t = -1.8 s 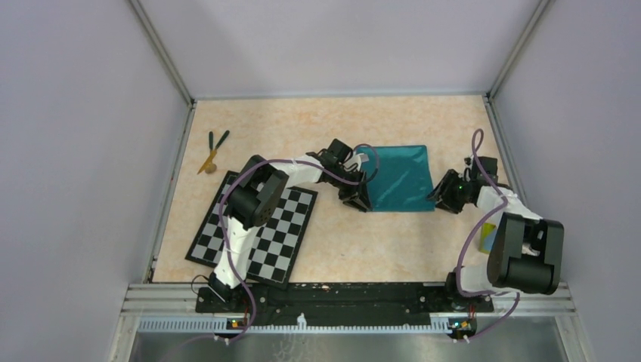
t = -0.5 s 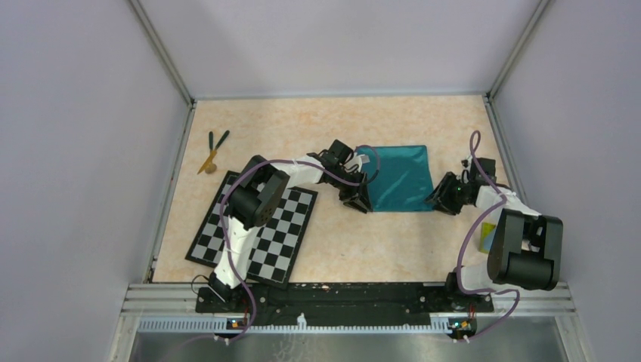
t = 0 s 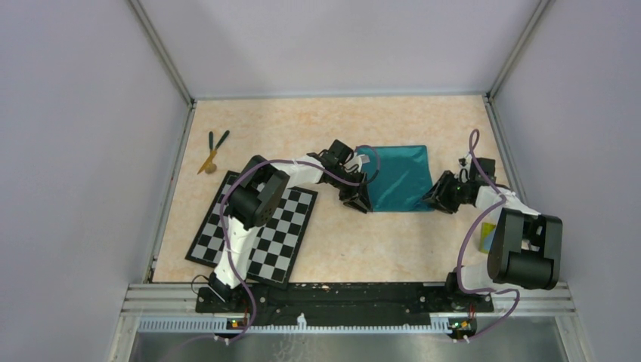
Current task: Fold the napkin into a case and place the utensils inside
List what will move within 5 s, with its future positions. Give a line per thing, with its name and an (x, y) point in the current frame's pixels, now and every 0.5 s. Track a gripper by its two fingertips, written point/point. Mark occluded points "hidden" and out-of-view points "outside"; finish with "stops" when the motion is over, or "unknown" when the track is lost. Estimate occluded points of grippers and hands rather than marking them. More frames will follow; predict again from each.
robot's left gripper: (368, 212)/(372, 211) (368, 212)/(373, 211) (368, 212)/(373, 211) (368, 212)/(373, 211) (368, 212)/(373, 211) (368, 212)/(373, 211) (367, 212)/(374, 211) (359, 196)/(365, 193) (359, 204)/(362, 203) stops
robot's right gripper: (422, 199)/(428, 205) (418, 192)/(426, 200) (418, 190)/(428, 199) (418, 193)/(425, 199) (423, 196)/(427, 200) (426, 200)/(429, 202) (427, 201)/(427, 201) (400, 179)/(400, 179) (368, 158)/(368, 158) (365, 151)/(365, 151) (362, 152)/(362, 152)

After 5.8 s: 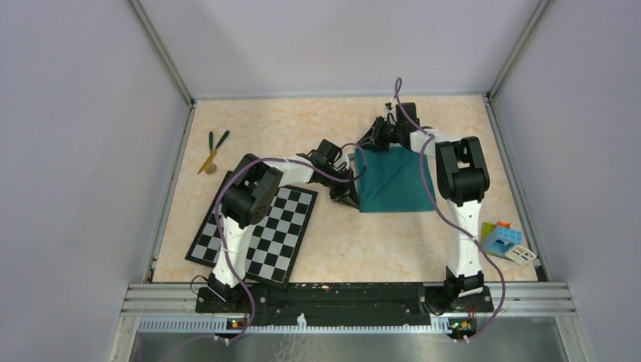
robot's left gripper: (361, 207)/(361, 207) (342, 208)/(351, 205) (362, 204)/(365, 203) (348, 210)/(352, 209) (351, 209)/(352, 209) (350, 213)/(350, 213) (347, 213)/(349, 212) (353, 198)/(353, 197) (359, 207)/(359, 207) (357, 206)/(359, 205) (350, 179)/(359, 175)
robot's right gripper: (355, 145)/(357, 147) (375, 138)/(383, 143) (388, 154)/(395, 160) (351, 159)/(359, 165) (350, 160)/(354, 162) (351, 156)/(354, 158) (348, 150)/(355, 154) (381, 134)/(387, 139) (385, 155)/(389, 161) (393, 141)/(399, 148) (378, 176)/(380, 177)

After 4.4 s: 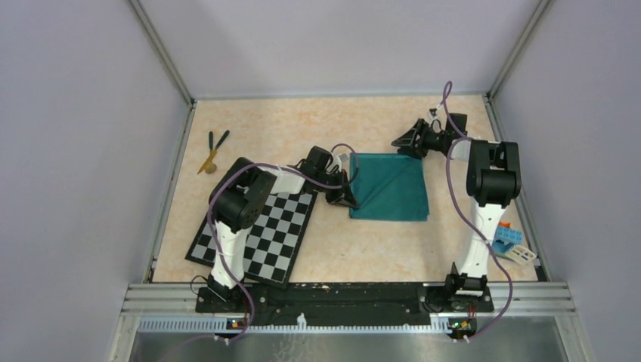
teal napkin: (388, 186) (388, 186) (389, 187) (400, 189) (401, 189) (401, 189) (400, 188) (398, 189) (397, 190) stops
robot's left gripper: (358, 206)/(358, 206) (353, 184)/(361, 180) (344, 178)/(355, 173) (329, 182)/(340, 176) (320, 187)/(331, 181) (320, 187)/(331, 181) (321, 189)/(332, 182) (344, 206)/(357, 193) (360, 190)/(367, 179) (362, 186)/(362, 186) (361, 189)/(361, 189)
robot's right gripper: (392, 144)/(397, 150) (378, 160)/(382, 162) (399, 211)/(401, 211) (377, 196)/(392, 194) (376, 216)/(382, 214) (376, 222)/(384, 218) (381, 216)/(381, 216) (377, 216)/(377, 216) (375, 212)/(375, 212) (376, 216)/(377, 216) (362, 214)/(377, 207)

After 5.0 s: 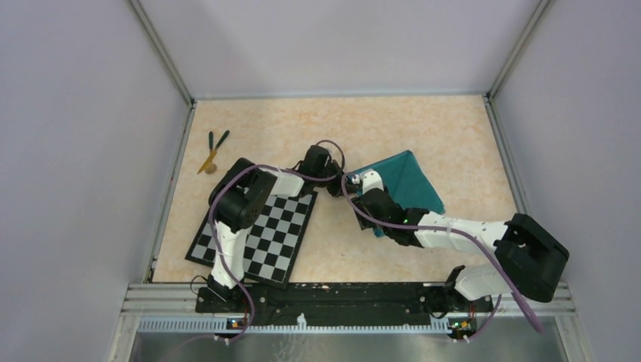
teal napkin: (395, 193) (392, 195) (390, 196) (351, 215) (351, 210) (372, 207) (382, 204) stops
robot's left gripper: (361, 189)/(361, 189) (359, 190)/(359, 190) (356, 187)/(356, 187) (335, 177)/(335, 177) (376, 186)/(376, 186) (408, 184)/(409, 184) (398, 179)/(418, 180) (385, 208)/(398, 211) (388, 219)/(400, 220) (361, 195)/(373, 194) (357, 200)/(369, 200)
robot's right gripper: (361, 213)/(376, 205) (361, 211)/(375, 205) (372, 208)/(372, 208) (325, 212)/(325, 212) (363, 215)/(363, 215) (395, 221)/(404, 224) (424, 197)/(434, 205) (423, 190)/(426, 192) (420, 180)/(423, 183) (416, 166)/(421, 169) (413, 168)/(414, 168)

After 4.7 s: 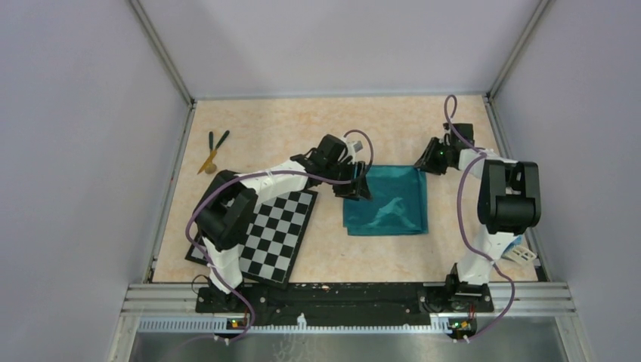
teal napkin: (386, 200) (385, 201) (391, 200) (393, 199) (384, 195) (375, 192) stops
robot's left gripper: (359, 199)/(371, 198) (356, 198)/(367, 197) (356, 199)/(367, 199) (362, 198)/(376, 198) (368, 184)/(382, 184) (361, 186)/(374, 189) (404, 181)/(411, 184) (407, 180)/(416, 184) (410, 181)/(414, 183) stops
robot's right gripper: (414, 166)/(419, 169) (413, 169)/(413, 169) (430, 169)/(430, 169) (431, 185)/(441, 191) (416, 190)/(423, 195) (429, 190)/(430, 191) (420, 185)/(420, 185) stops

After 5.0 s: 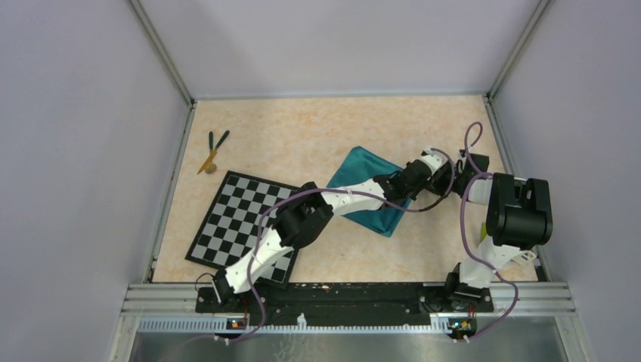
robot's left gripper: (413, 184)/(413, 184) (413, 189)/(413, 189) (409, 187)/(420, 194) (387, 208)/(400, 216) (379, 224)/(391, 232) (381, 228)/(386, 232) (384, 228)/(384, 228) (387, 230)/(387, 230) (389, 237)/(389, 237) (392, 239)/(393, 240) (392, 240)/(394, 241)
robot's right gripper: (419, 183)/(419, 183) (419, 183)/(419, 183) (419, 183)/(419, 183) (418, 185)/(420, 186) (398, 222)/(398, 222) (391, 227)/(391, 227) (393, 225)/(393, 225) (386, 230)/(386, 230) (405, 220)/(405, 220) (417, 194)/(423, 199) (414, 184)/(422, 188)

